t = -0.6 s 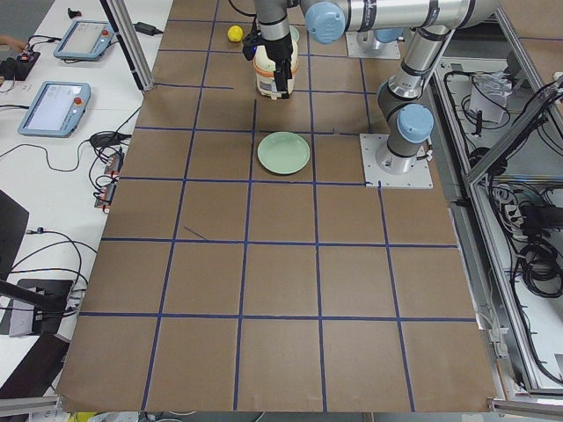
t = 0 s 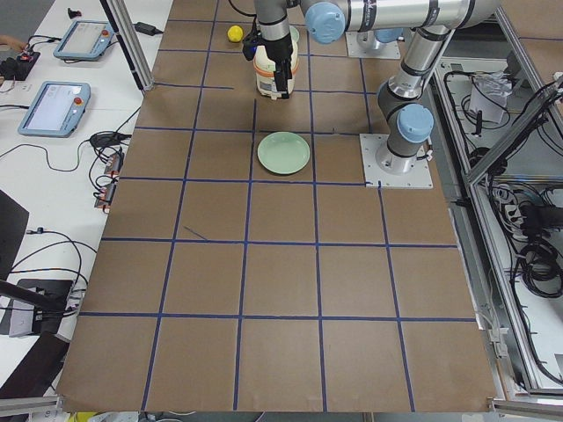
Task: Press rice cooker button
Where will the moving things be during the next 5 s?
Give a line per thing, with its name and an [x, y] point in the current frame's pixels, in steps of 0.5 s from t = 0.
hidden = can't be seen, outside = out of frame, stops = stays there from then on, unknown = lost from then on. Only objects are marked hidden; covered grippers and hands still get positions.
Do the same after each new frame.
white rice cooker lid: [274, 55] [274, 55] [274, 55] [274, 55] [274, 55] [274, 55] [274, 55] [274, 55] [276, 53] [280, 46] [284, 40]

